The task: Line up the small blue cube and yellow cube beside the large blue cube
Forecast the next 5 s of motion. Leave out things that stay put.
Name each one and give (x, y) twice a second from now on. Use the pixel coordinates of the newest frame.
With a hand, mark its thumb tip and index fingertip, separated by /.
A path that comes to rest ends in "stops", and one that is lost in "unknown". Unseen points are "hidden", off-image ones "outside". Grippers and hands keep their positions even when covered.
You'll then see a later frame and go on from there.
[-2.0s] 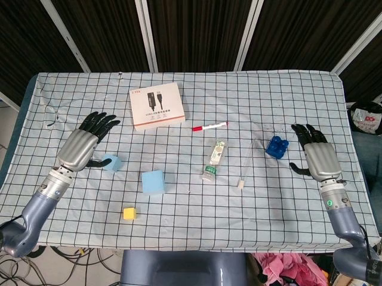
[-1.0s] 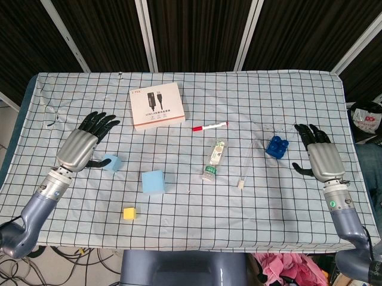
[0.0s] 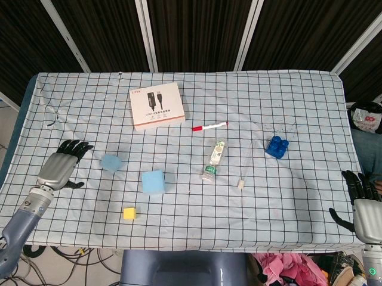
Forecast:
small blue cube: (111, 163) (111, 163) (111, 163) (111, 163) (109, 163) (110, 168) (117, 178) (127, 183) (136, 179) (143, 176) (144, 179)
large blue cube: (153, 182) (153, 182) (153, 182) (153, 182) (153, 182) (153, 182) (153, 182) (153, 182) (155, 182) (160, 182) (162, 184)
left robot hand: (84, 184)/(94, 147) (97, 176)/(110, 147) (106, 172)/(115, 150) (106, 169)/(112, 153) (104, 169)/(110, 155) (106, 175)/(110, 159) (113, 185)/(117, 169) (124, 190)/(127, 174) (133, 187)/(135, 171) (141, 183)/(143, 168) (142, 186)/(146, 171)
right robot hand: (330, 209)/(343, 172) (329, 208)/(341, 171) (331, 209)/(344, 172) (333, 209)/(347, 172) (334, 209)/(348, 172) stops

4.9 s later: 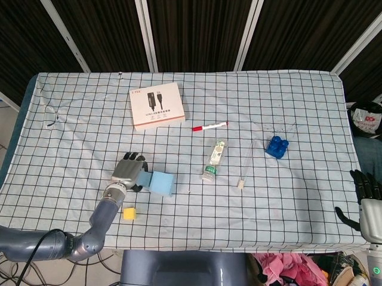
left robot hand: (142, 187)/(146, 172) (141, 185)/(145, 170) (139, 184)/(144, 169) (140, 185)/(144, 170) (141, 186)/(145, 171) (143, 187)/(147, 171) (144, 188)/(148, 171) (144, 190)/(148, 173) (143, 190)/(148, 168) (126, 194)/(132, 170) (102, 214)/(109, 188)

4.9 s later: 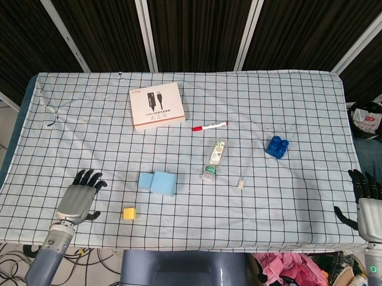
yellow cube: (130, 213) (130, 213) (130, 213) (130, 213) (129, 213) (129, 213) (129, 213) (128, 212) (122, 202) (117, 184) (127, 179)
left robot hand: (100, 213)/(106, 186) (111, 220)/(118, 194) (121, 224)/(128, 199) (126, 222)/(133, 200) (126, 219)/(132, 200) (126, 220)/(131, 203) (126, 220)/(130, 205) (125, 218)/(129, 205) (120, 208)/(122, 196) (114, 190)/(116, 178) (124, 185)/(127, 173)

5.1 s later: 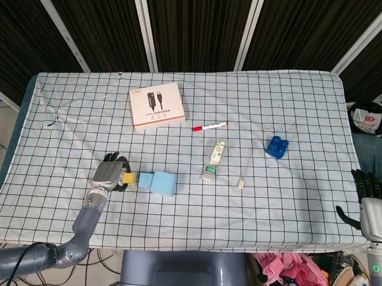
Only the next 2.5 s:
left robot hand: (127, 184)/(129, 172) (130, 184)/(133, 172) (133, 185)/(136, 173) (134, 185)/(138, 174) (135, 187)/(138, 172) (126, 186)/(131, 162)

